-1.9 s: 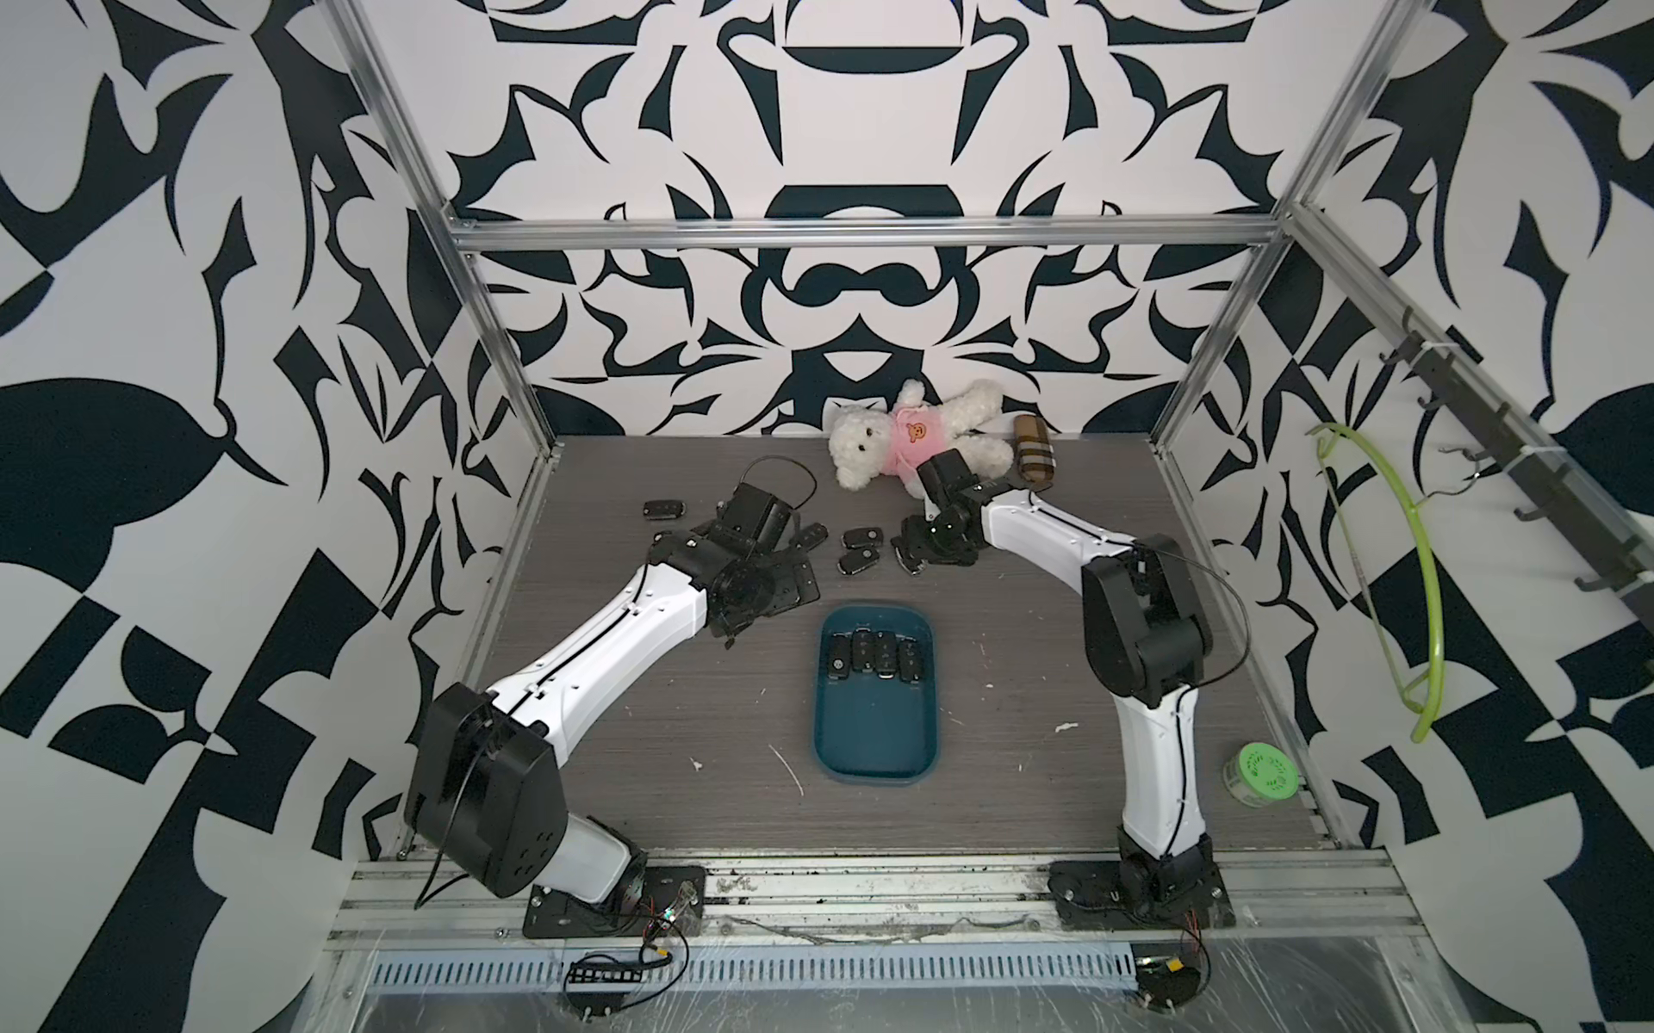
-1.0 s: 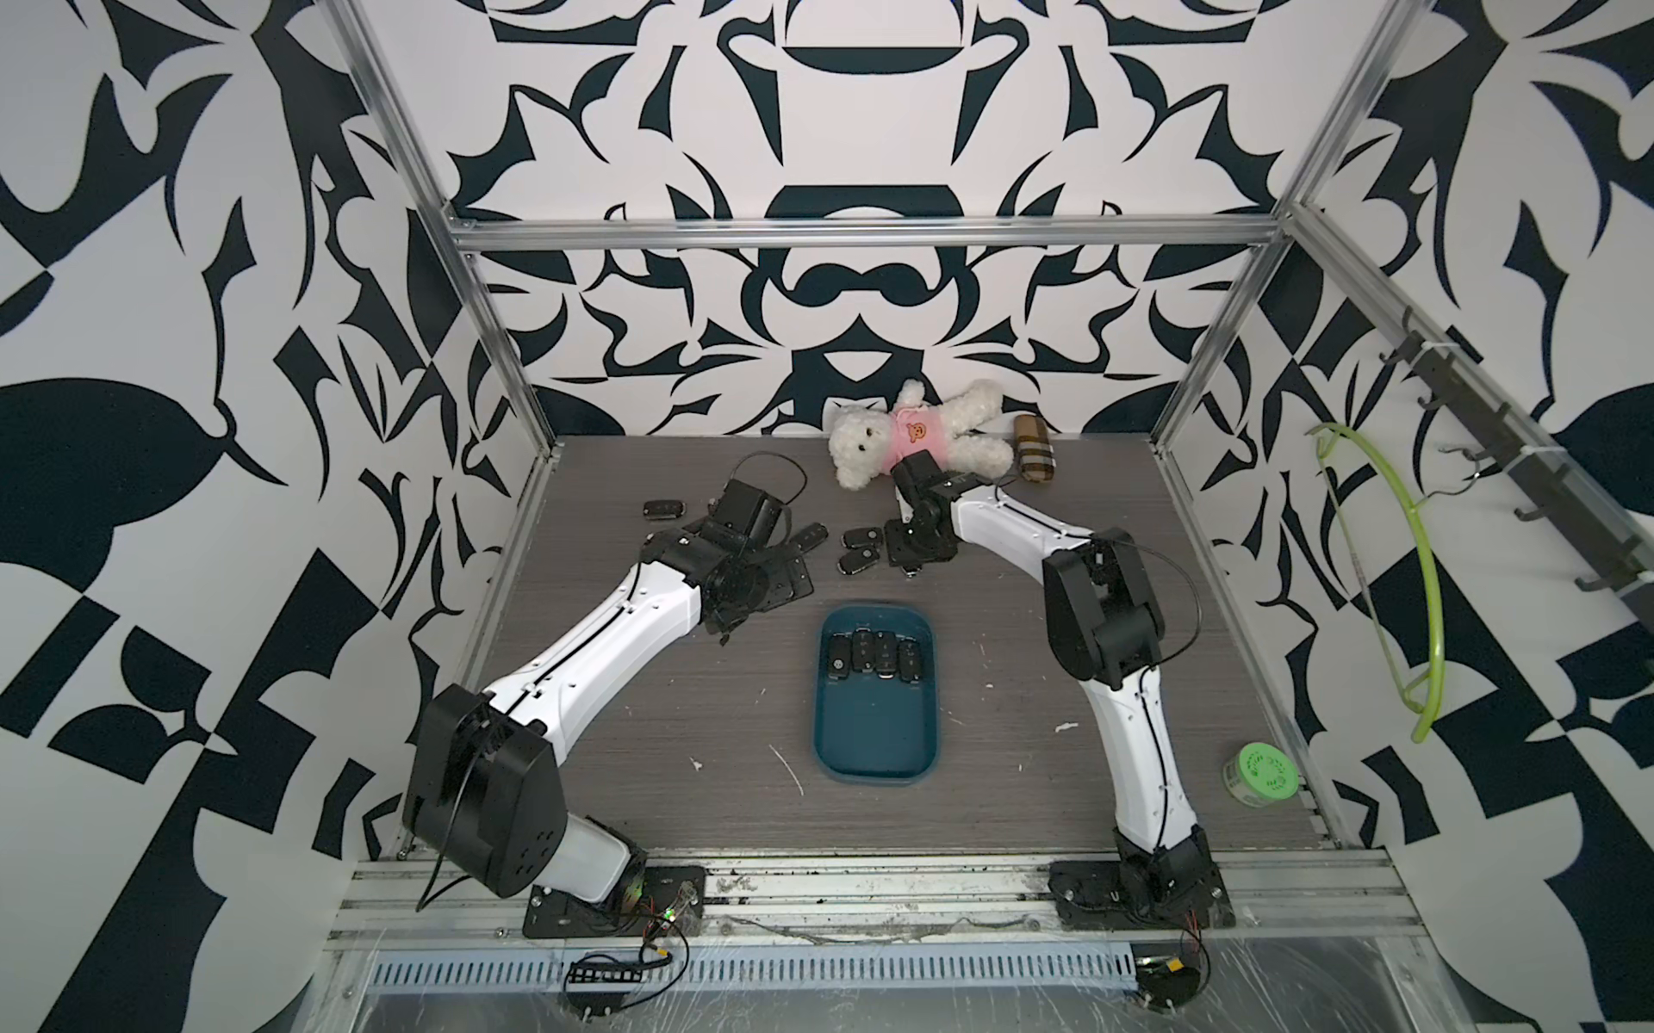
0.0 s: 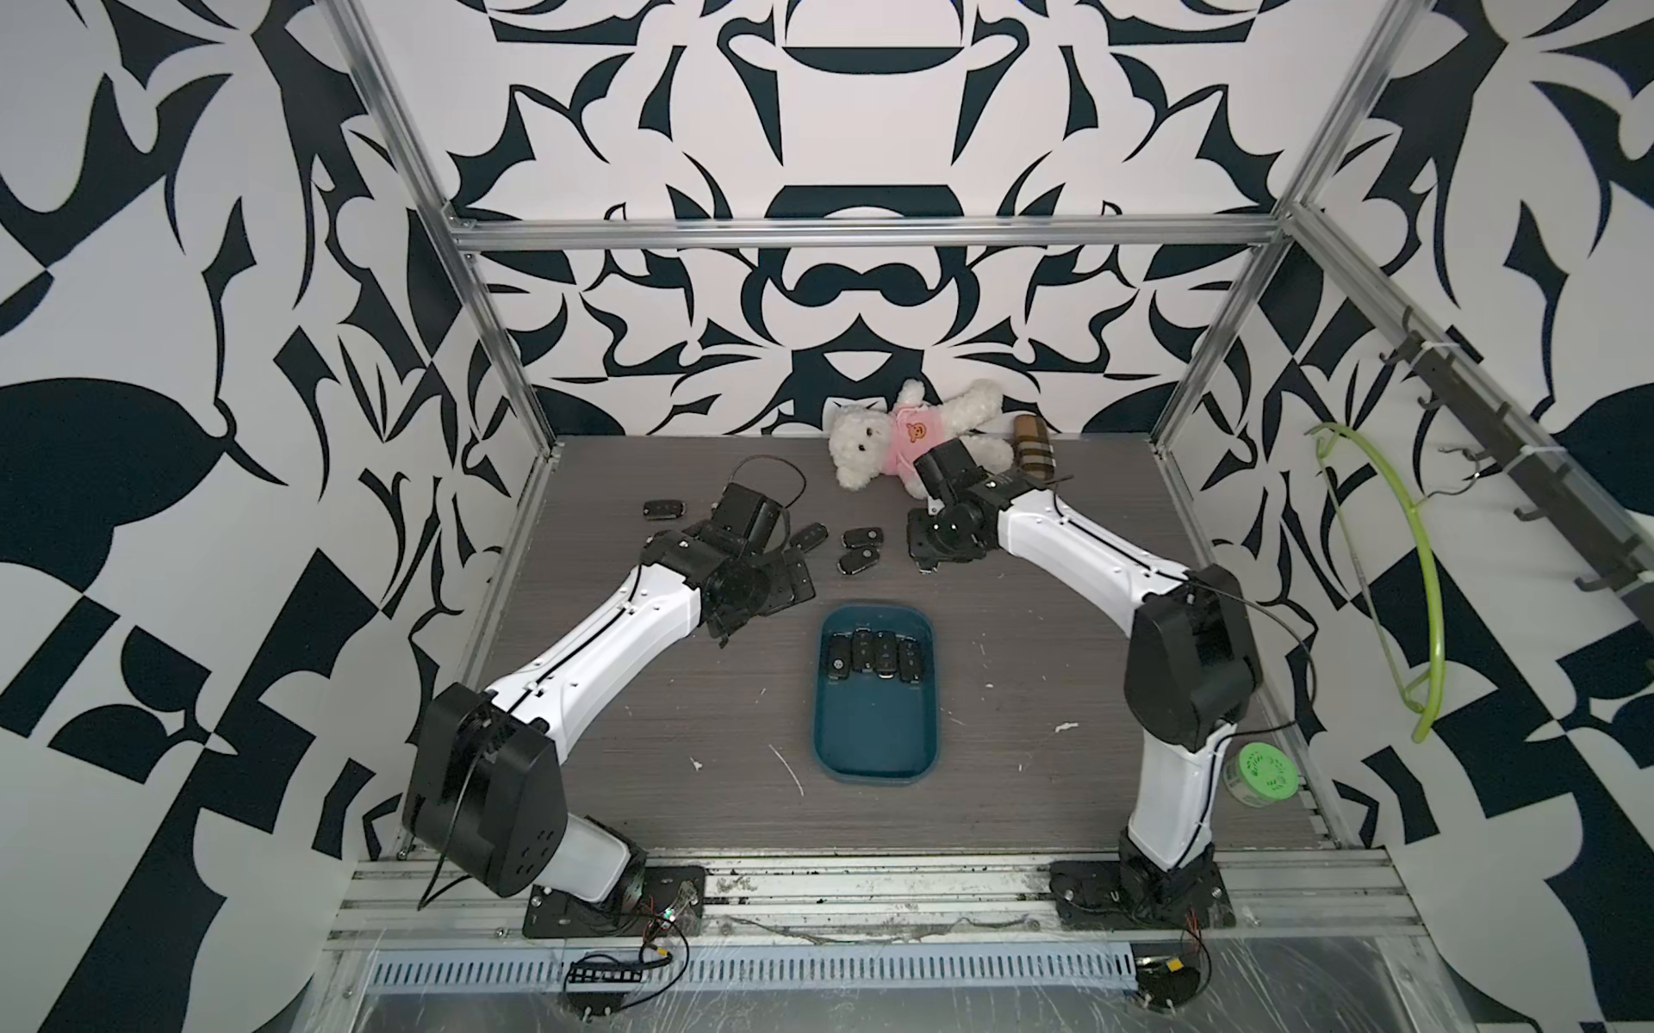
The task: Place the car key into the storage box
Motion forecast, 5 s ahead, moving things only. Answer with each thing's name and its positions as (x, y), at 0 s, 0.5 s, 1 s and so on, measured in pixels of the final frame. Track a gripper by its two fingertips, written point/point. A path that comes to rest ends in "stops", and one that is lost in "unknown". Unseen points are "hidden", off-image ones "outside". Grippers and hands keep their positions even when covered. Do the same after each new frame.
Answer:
black car key with silver trim: (925, 550) (912, 625) (905, 678) (897, 731) (901, 736) (907, 731) stops
robot's left gripper: (742, 611)/(805, 585) (753, 608)/(815, 586) (748, 611)/(811, 589) (741, 617)/(804, 597) (737, 622)/(801, 601) (736, 623)/(800, 602) (739, 622)/(802, 601) (771, 560)/(821, 554) (785, 536)/(824, 543) stops
robot's right gripper: (910, 544)/(931, 545) (901, 618)/(924, 619) (897, 664)/(918, 665) (865, 689)/(880, 688) (854, 732)/(866, 730) (876, 738)/(888, 736) (873, 715)/(894, 711) (882, 620)/(945, 619) (900, 591)/(961, 598) stops

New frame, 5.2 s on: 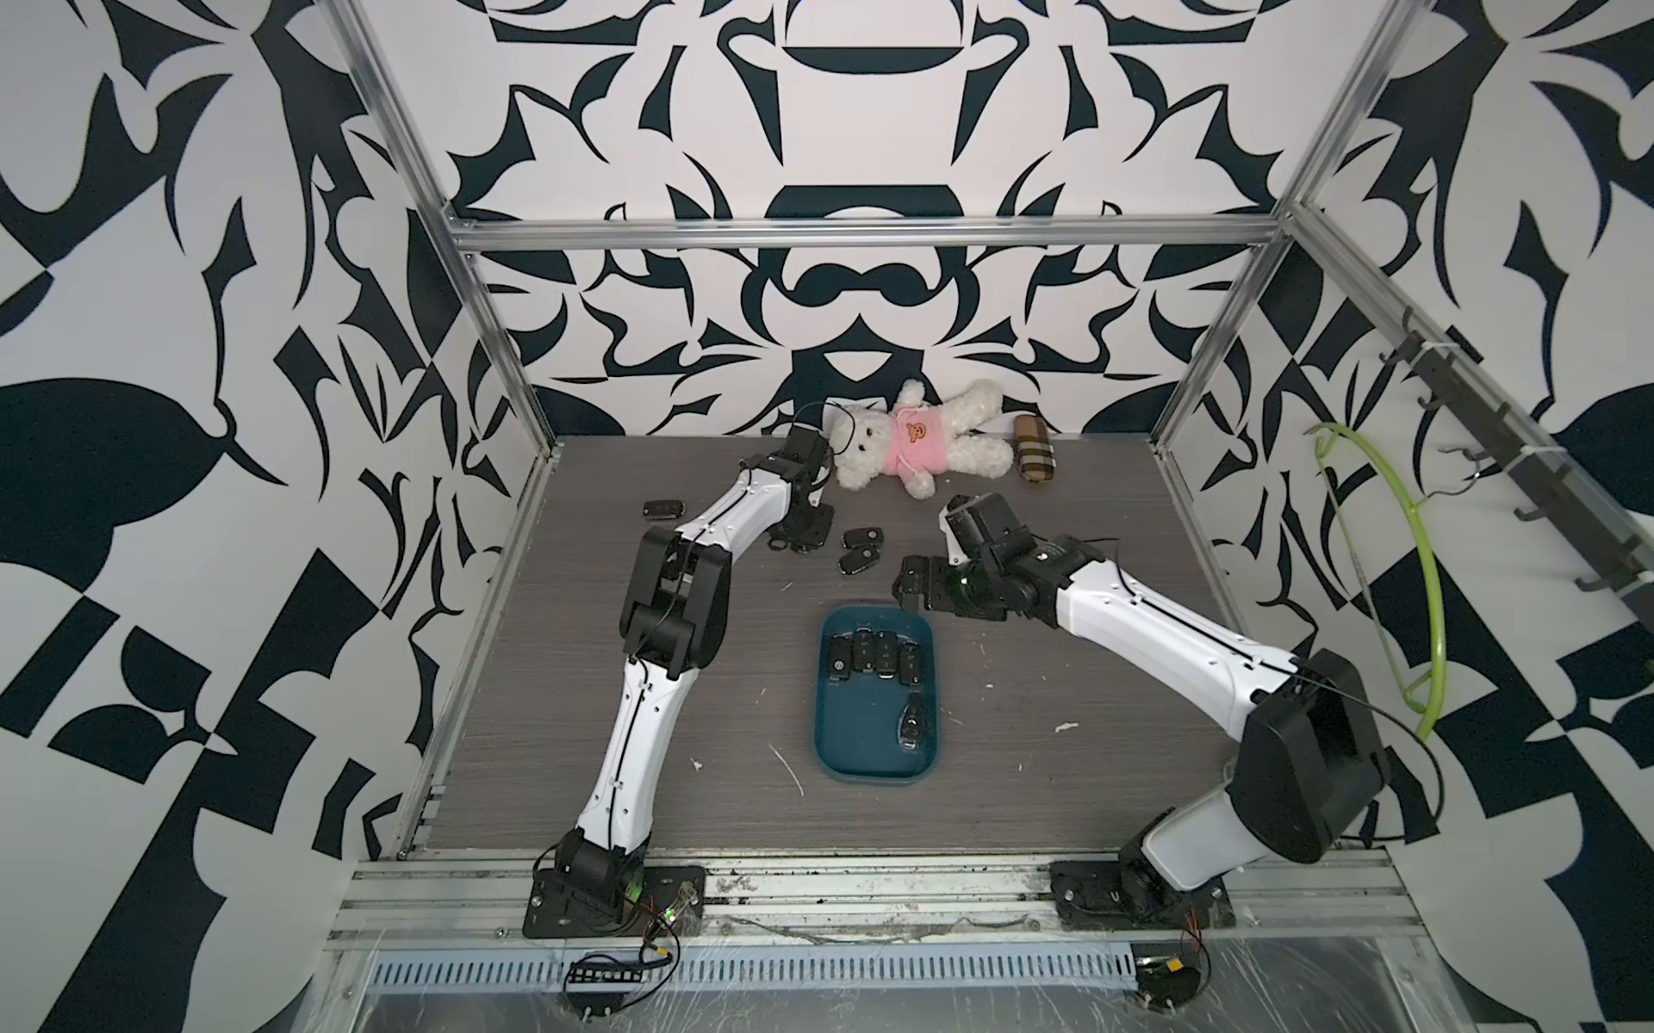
black car key: (806, 540) (791, 553) hidden hidden hidden hidden hidden (884, 700) stops
robot's left gripper: (798, 534)/(817, 538) (787, 550)/(808, 551) (818, 605)/(842, 605) (846, 683)/(871, 684) (860, 706)/(885, 708) (874, 704)/(898, 705) (865, 702)/(908, 705) (820, 653)/(888, 649) (725, 602)/(789, 581) (653, 576)/(708, 549) (640, 556)/(678, 536)
robot's right gripper: (892, 586)/(950, 595) (886, 585)/(943, 595) (895, 602)/(950, 609) (931, 641)/(986, 645) (951, 653)/(1009, 657) (959, 657)/(1018, 663) (960, 657)/(1019, 663) (944, 649)/(1001, 656) (896, 597)/(949, 603) (849, 567)/(900, 572) (836, 563)/(887, 568)

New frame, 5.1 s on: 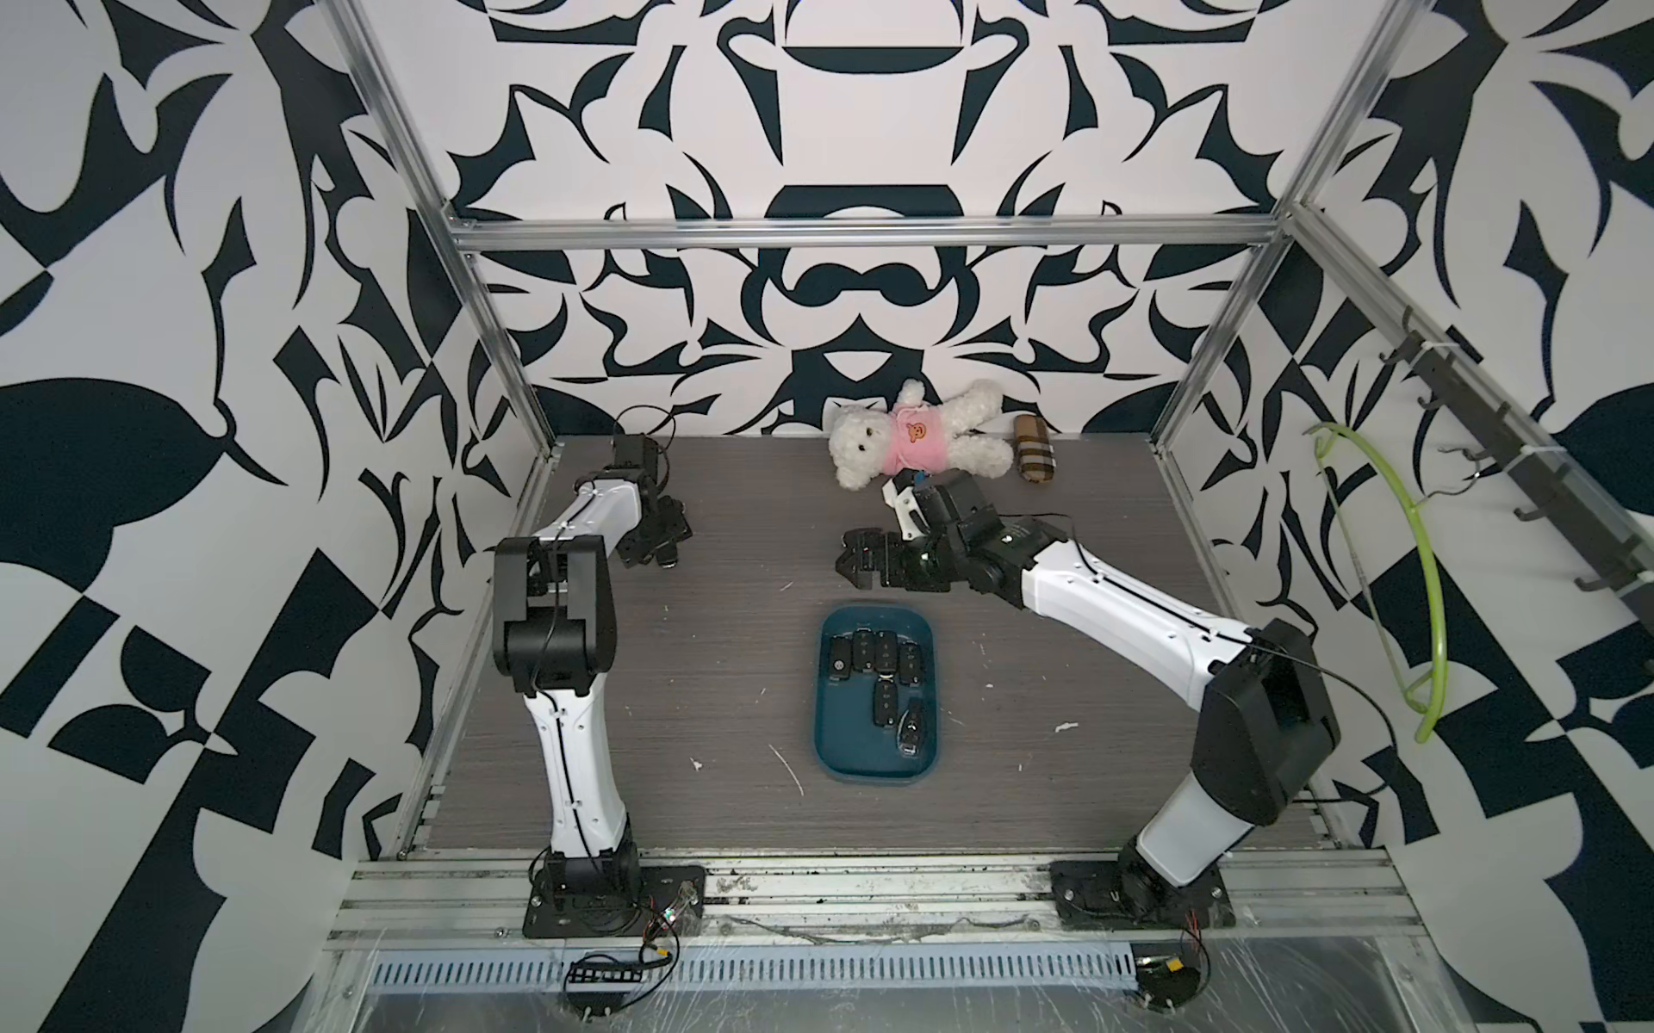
black car key: (664, 547) (664, 548) (667, 551) (670, 559) (719, 580) (783, 630) hidden hidden (861, 702) stops
robot's left gripper: (644, 553)/(680, 535) (654, 546)/(678, 535) (653, 552)/(678, 543) (659, 560)/(680, 554) (709, 574)/(732, 568) (790, 639)/(815, 635) (837, 696)/(862, 695) (850, 696)/(875, 697) (845, 694)/(881, 695) (796, 640)/(864, 630) (723, 619)/(789, 596)
robot's right gripper: (837, 562)/(888, 566) (840, 561)/(892, 565) (840, 561)/(893, 566) (848, 568)/(900, 573) (867, 590)/(920, 594) (912, 629)/(967, 630) (947, 657)/(1004, 659) (954, 657)/(1012, 661) (951, 660)/(1009, 664) (910, 615)/(969, 622) (848, 564)/(894, 573)

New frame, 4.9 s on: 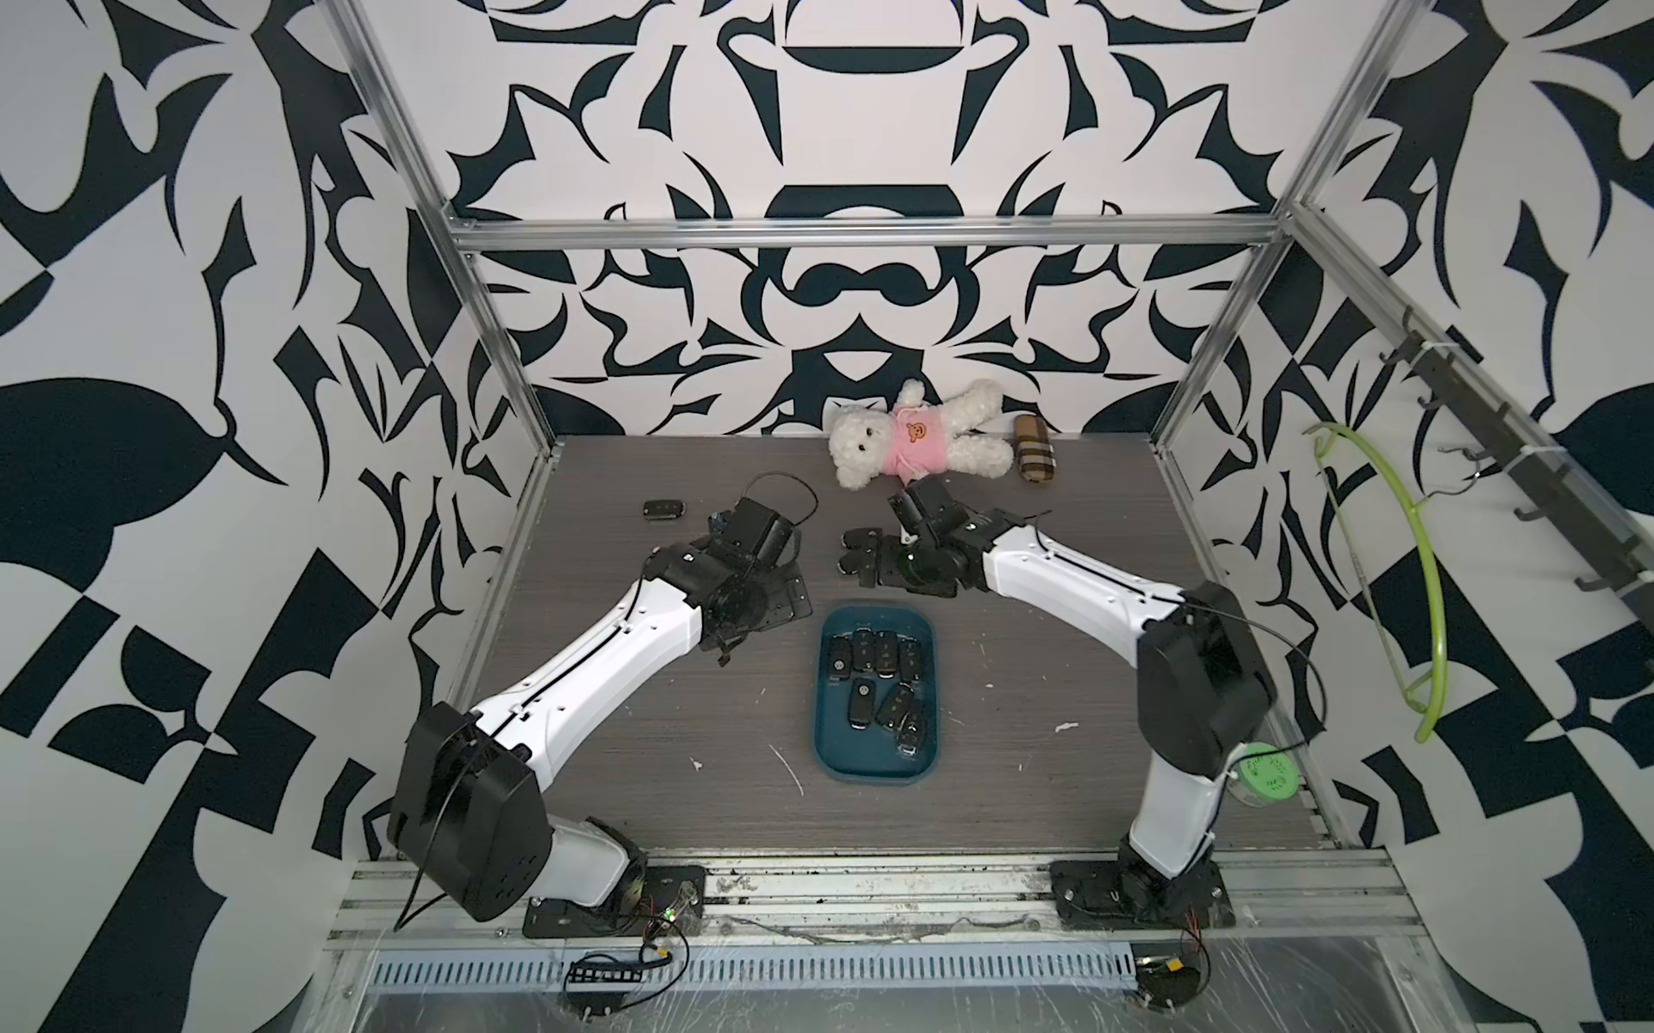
black car key: (858, 560) (858, 560) (858, 560) (861, 563) (863, 563) (871, 555) hidden hidden hidden hidden (837, 718)
robot's left gripper: (730, 623)/(797, 601) (704, 615)/(770, 591) (701, 618)/(768, 595) (703, 620)/(769, 596) (703, 620)/(770, 597) (707, 626)/(773, 602) (706, 627)/(772, 602) (686, 655)/(753, 628) (672, 669)/(740, 640) (671, 672)/(740, 643) (681, 663)/(749, 635)
robot's right gripper: (856, 566)/(908, 575) (833, 569)/(871, 578) (830, 548)/(863, 554) (840, 551)/(868, 552) (846, 554)/(864, 553) (855, 541)/(875, 541) (848, 633)/(870, 632) (825, 681)/(847, 680) (815, 698)/(836, 699) (813, 700)/(841, 701) (823, 673)/(858, 673)

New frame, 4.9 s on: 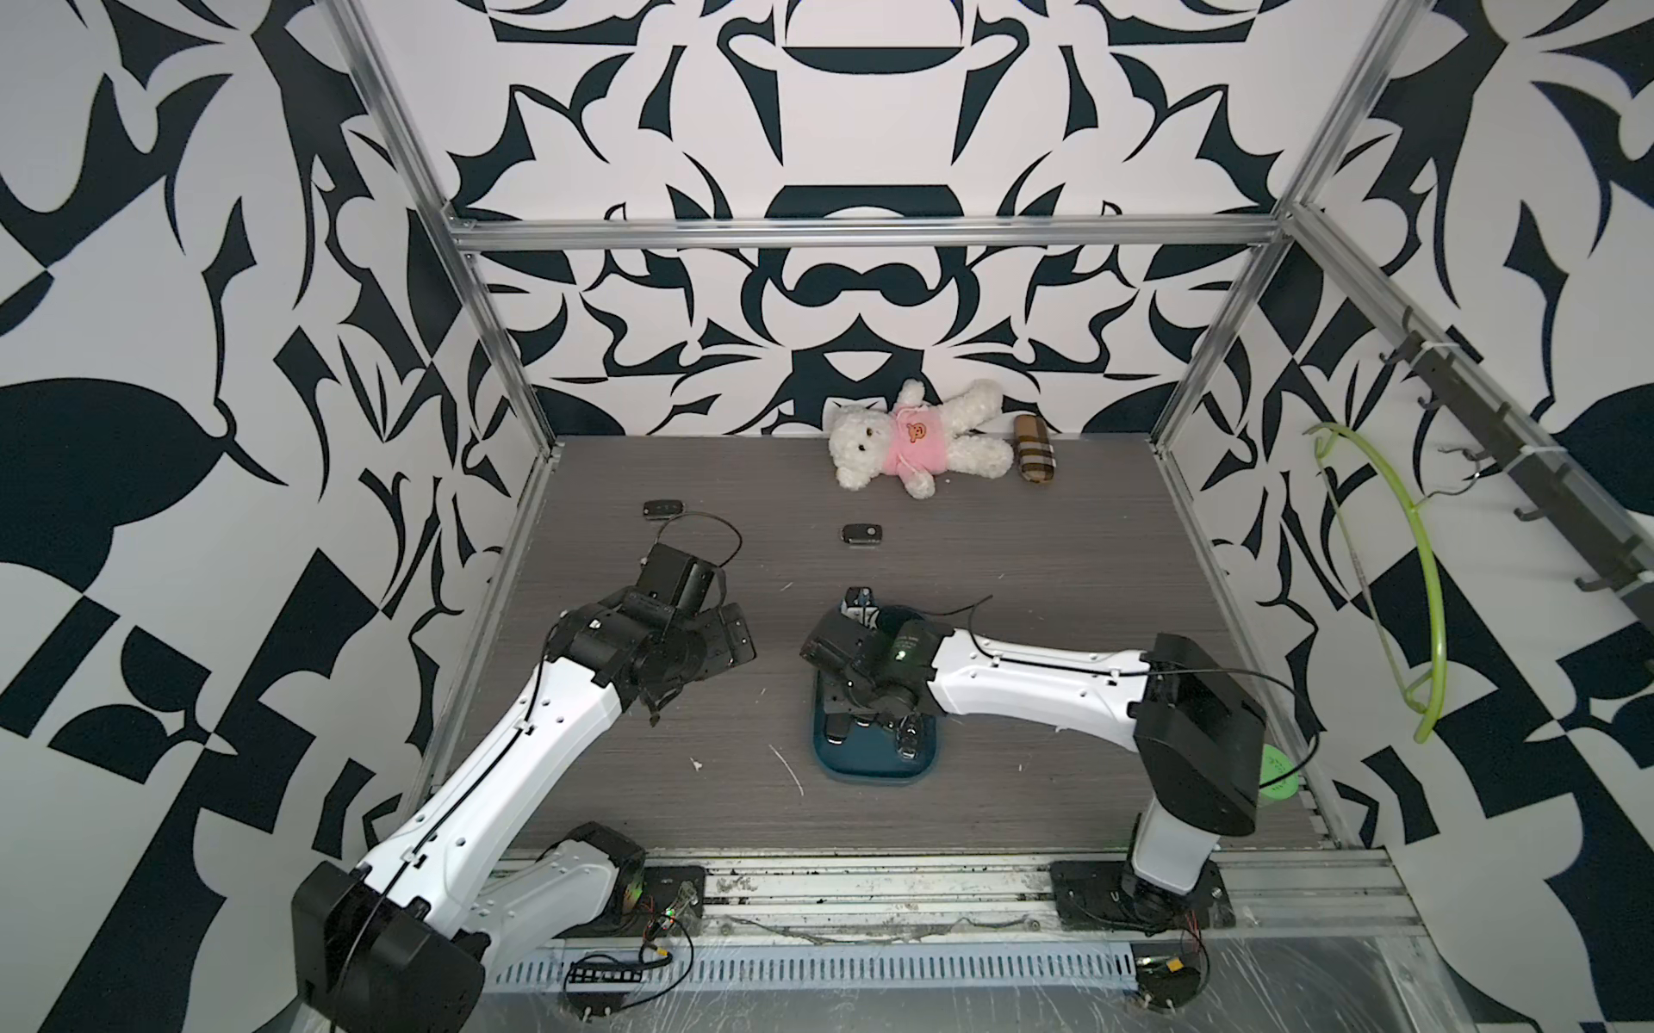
black car key: (863, 535) (863, 535) (863, 535) (863, 535) (863, 535) (863, 535) (863, 536) (869, 539) (873, 573) (886, 688) (889, 742)
robot's left gripper: (677, 669)/(745, 640) (696, 607)/(762, 583) (715, 586)/(778, 562) (718, 578)/(781, 553) (719, 571)/(782, 546) (715, 572)/(779, 547) (711, 572)/(775, 549) (709, 577)/(773, 553) (715, 576)/(778, 553) (716, 588)/(779, 562) (712, 599)/(777, 575)
robot's right gripper: (819, 684)/(852, 685) (848, 585)/(911, 590) (845, 539)/(902, 542) (831, 507)/(879, 509) (823, 524)/(870, 523) (828, 537)/(874, 530) (843, 532)/(866, 526) (849, 536)/(867, 533) (854, 558)/(874, 553) (856, 666)/(876, 654) (861, 726)/(879, 711)

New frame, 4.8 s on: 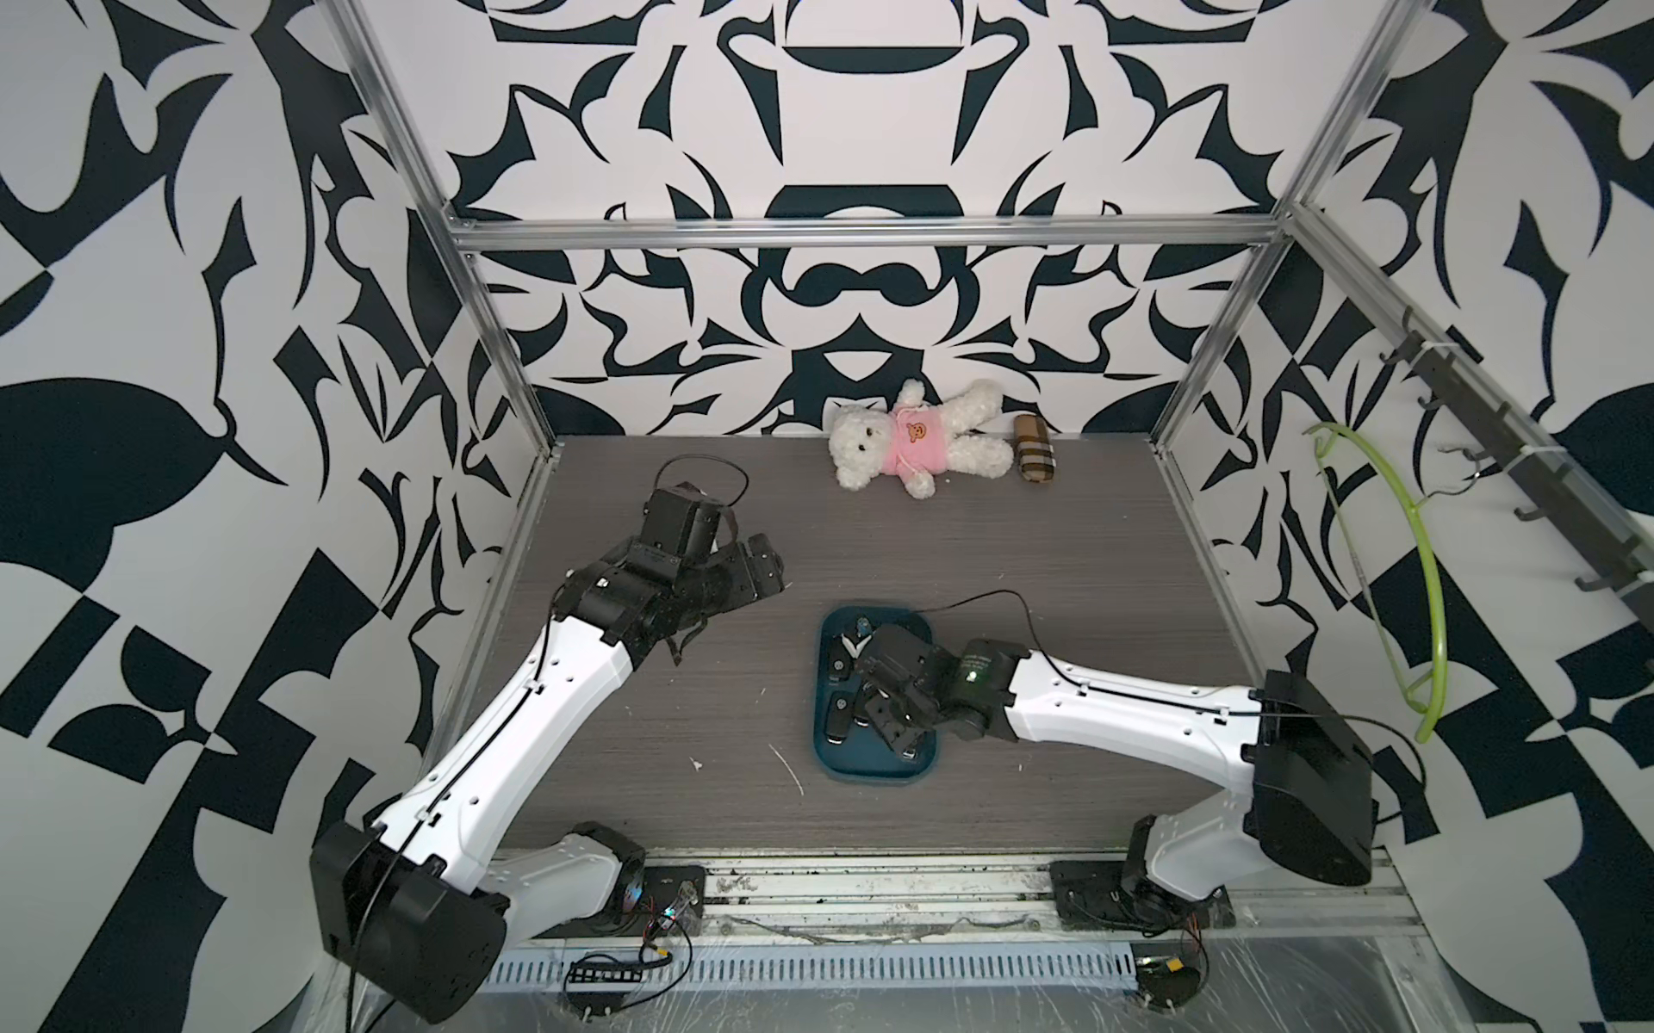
robot's left gripper: (716, 590)/(781, 565) (707, 611)/(773, 586) (702, 620)/(768, 594) (701, 621)/(767, 595) (703, 622)/(770, 599) (704, 609)/(772, 588) (665, 570)/(724, 541) (628, 535)/(669, 508) (634, 501)/(672, 474) (639, 520)/(674, 495) (640, 531)/(672, 512)
robot's right gripper: (866, 709)/(884, 695) (858, 742)/(875, 728) (851, 747)/(868, 733) (847, 750)/(866, 737) (843, 749)/(874, 730) (843, 713)/(890, 687) (866, 621)/(930, 607) (849, 580)/(910, 574) (837, 566)/(898, 561) stops

